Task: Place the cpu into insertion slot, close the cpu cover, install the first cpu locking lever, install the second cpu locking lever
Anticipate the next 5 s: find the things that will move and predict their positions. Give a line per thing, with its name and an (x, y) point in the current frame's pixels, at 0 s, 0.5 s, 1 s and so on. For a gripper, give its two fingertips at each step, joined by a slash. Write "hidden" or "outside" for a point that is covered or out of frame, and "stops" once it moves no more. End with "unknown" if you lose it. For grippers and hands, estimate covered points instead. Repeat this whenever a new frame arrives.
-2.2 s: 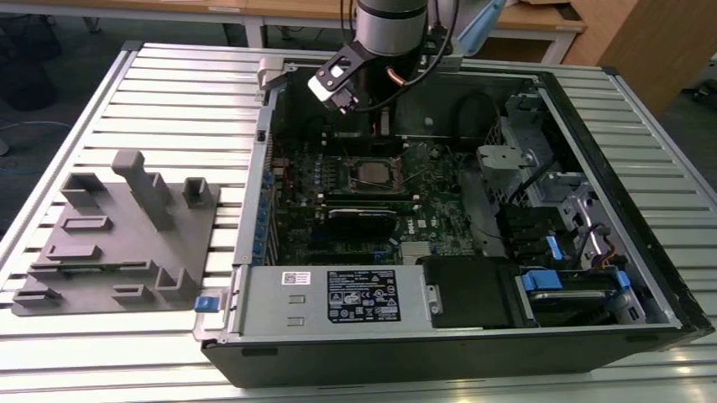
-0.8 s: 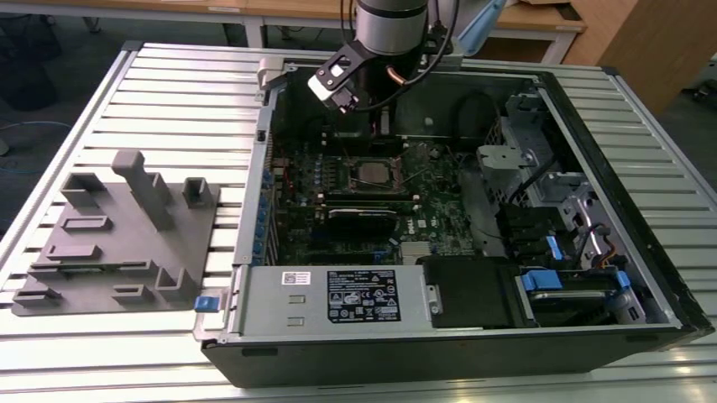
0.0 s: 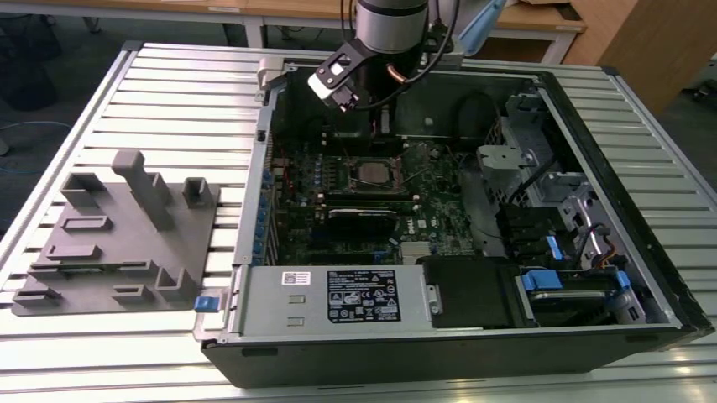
gripper: (379, 158)/(379, 158) (380, 156)/(379, 156) (380, 154)/(380, 154) (380, 152)/(380, 152) (380, 151)/(380, 151) (380, 151)/(380, 151) (382, 151)/(382, 151) (384, 151)/(384, 151) (388, 151)/(388, 151) (393, 151)/(393, 151) (397, 151)/(397, 151)

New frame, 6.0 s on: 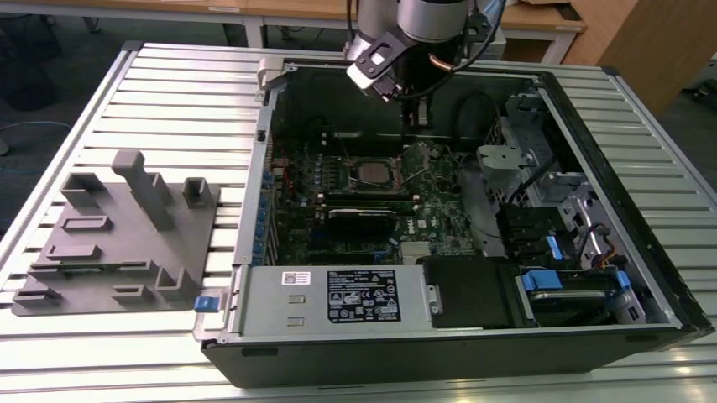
gripper: (408, 151)/(408, 151) (413, 151)/(413, 151) (419, 152)/(419, 151) (425, 152)/(425, 151) (431, 152)/(431, 151) (437, 152)/(437, 151) stops

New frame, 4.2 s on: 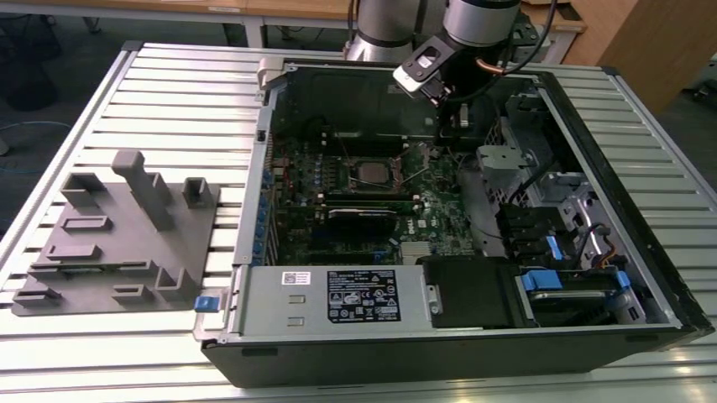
gripper: (441, 152)/(441, 151) (441, 152)/(441, 151) (441, 153)/(441, 152) (441, 155)/(441, 155) (440, 158)/(440, 157) (440, 160)/(440, 159) (440, 162)/(440, 161) stops

